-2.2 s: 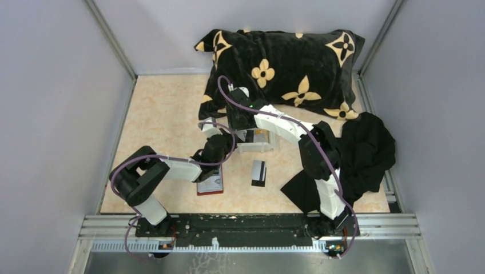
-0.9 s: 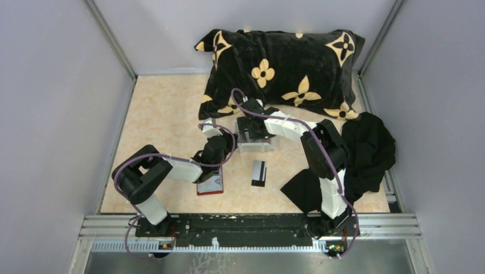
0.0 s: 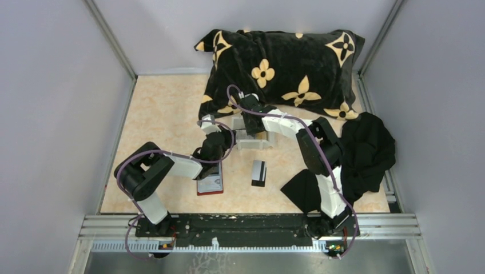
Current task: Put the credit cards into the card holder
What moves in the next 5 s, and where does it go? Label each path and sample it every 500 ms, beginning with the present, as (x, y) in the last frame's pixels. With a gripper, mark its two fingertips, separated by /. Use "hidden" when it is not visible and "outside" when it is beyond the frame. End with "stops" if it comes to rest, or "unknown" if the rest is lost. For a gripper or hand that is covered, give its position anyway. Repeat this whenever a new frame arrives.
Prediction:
white plastic tray: (254, 133) (250, 133) (245, 134) (240, 135) stops
silver credit card: (246, 135) (243, 136) (240, 138) (238, 140) (237, 140) (237, 139) stops
robot's left gripper: (233, 131)/(234, 131) (233, 131)/(234, 131) (221, 135)/(222, 135) (221, 139)/(222, 139) stops
robot's right gripper: (250, 134)/(253, 133) (252, 139)/(253, 138) (258, 141)/(259, 141) (250, 141)/(258, 138) (248, 138)/(257, 135) (239, 131)/(249, 127) (237, 136)/(248, 133) (235, 140)/(247, 137) (234, 143)/(245, 142) (236, 141)/(241, 142) (240, 141)/(241, 141)

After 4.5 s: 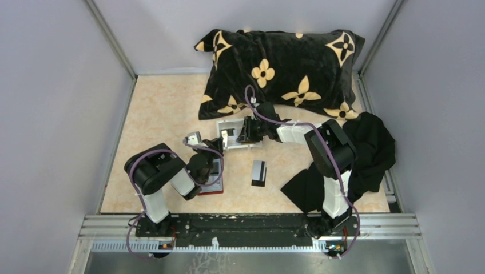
robot's right gripper: (237, 141)/(241, 141) (240, 141)/(241, 141) (240, 139)/(241, 139) (239, 136)/(240, 136) (238, 136)/(239, 136) (238, 136)/(239, 136) (238, 135)/(238, 135) (227, 131)/(228, 131) (229, 135)/(230, 135) (229, 136)/(234, 136) (232, 132)/(238, 132)

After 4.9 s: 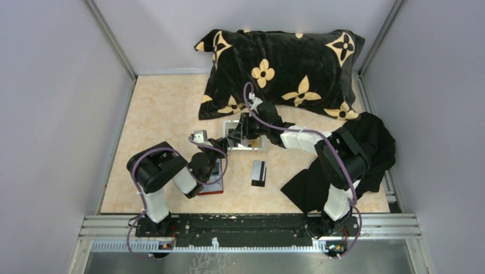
white plastic tray: (246, 135) (246, 135) (246, 135) (246, 135) (246, 135) (250, 138) (254, 141) (253, 141) (254, 140) (261, 141) (261, 141)
silver credit card: (242, 139) (242, 140) (243, 141) (243, 141) (243, 141) (248, 144) (252, 147) (254, 144) (255, 141) (260, 136) (262, 129)
robot's left gripper: (226, 140)/(227, 140) (227, 140)/(228, 140) (227, 140)/(228, 140) (227, 140)/(228, 140) (227, 140)/(228, 140) (229, 141)/(230, 141) (233, 141)/(234, 141) (233, 138)/(234, 138) (232, 138)/(233, 138) (243, 123)/(250, 124) (237, 123)/(246, 124)
robot's right gripper: (232, 135)/(237, 134) (229, 136)/(237, 134) (226, 135)/(235, 132) (225, 136)/(234, 133) (224, 135)/(229, 133) (227, 135)/(230, 134) (234, 136)/(236, 136) (259, 138)/(259, 138) (259, 134)/(259, 134) (258, 127)/(258, 127) (265, 117)/(266, 117)

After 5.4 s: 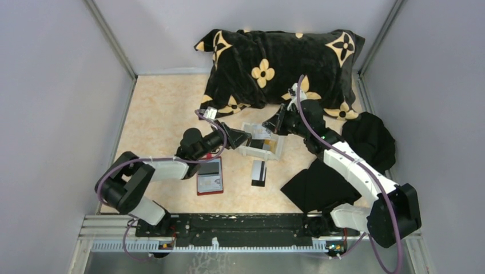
white plastic tray: (261, 141) (261, 141) (261, 141) (261, 141) (261, 141) (261, 141) (261, 141) (259, 141) (259, 141) (260, 137) (262, 127)
silver credit card: (259, 132) (258, 135) (257, 136) (257, 136) (254, 135) (252, 131) (251, 130) (244, 134) (227, 131) (223, 157) (216, 169)
robot's left gripper: (245, 131)/(250, 133) (245, 135)/(246, 135) (246, 140)/(247, 138) (244, 139)/(244, 137) (244, 141)/(245, 139) (247, 138)/(247, 136) (249, 132)/(249, 132) (241, 136)/(241, 136) (224, 131)/(224, 131) (222, 158)/(222, 158) (220, 174)/(220, 174)
robot's right gripper: (264, 123)/(264, 123) (260, 126)/(260, 126) (260, 127)/(260, 127) (260, 128)/(260, 128) (258, 127)/(258, 127) (256, 124)/(256, 124) (255, 123)/(255, 123) (255, 130)/(259, 132) (249, 149)/(249, 149) (249, 161)/(250, 161) (246, 144)/(246, 144)

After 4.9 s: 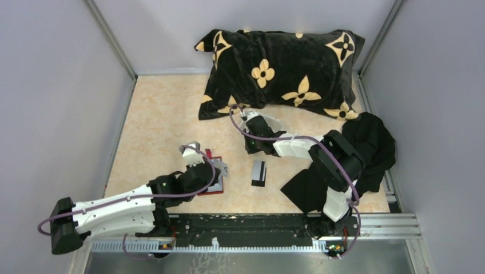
silver credit card: (219, 168) (208, 173) (197, 179) (193, 177) (196, 178) (200, 180) (203, 168) (212, 145) (209, 146) (204, 152) (201, 156)
red card holder: (210, 176) (210, 176) (210, 176) (210, 176) (212, 167) (215, 155) (218, 150) stops
robot's left gripper: (219, 170)/(219, 170) (218, 186)/(218, 186) (206, 187)/(206, 187) (204, 187)/(204, 187) (202, 188)/(202, 188) (201, 184)/(201, 184) (200, 173)/(200, 173) (214, 141)/(214, 141) (210, 145)/(210, 145) (208, 152)/(208, 152) (204, 153)/(204, 153)
robot's right gripper: (246, 148)/(246, 148) (225, 141)/(231, 136) (211, 155)/(216, 148) (207, 152)/(212, 146) (207, 153)/(207, 153) (224, 138)/(224, 138) (238, 140)/(241, 139) (236, 134)/(241, 133) (233, 141)/(236, 140) (232, 144)/(234, 143) (229, 145)/(234, 143)

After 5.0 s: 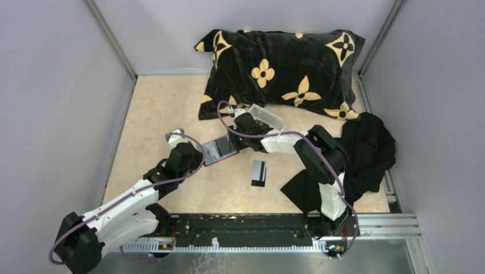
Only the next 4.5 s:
red card holder: (217, 150) (217, 150) (217, 151) (216, 151) (215, 151) (215, 151) (215, 151) (213, 152) (211, 154) (209, 156)
robot's left gripper: (203, 153)/(203, 153) (198, 162)/(198, 162) (199, 164)/(199, 164) (197, 165)/(197, 165) (196, 166)/(196, 166) (196, 166)/(196, 166) (196, 166)/(196, 166) (196, 166)/(196, 166) (195, 167)/(195, 167) (192, 169)/(192, 169)
robot's right gripper: (229, 146)/(234, 144) (226, 147)/(232, 145) (225, 147)/(230, 145) (223, 147)/(228, 145) (220, 147)/(225, 145) (213, 149)/(218, 146) (210, 150)/(215, 148) (208, 151)/(213, 148) (201, 155)/(206, 151) (203, 161)/(207, 157)

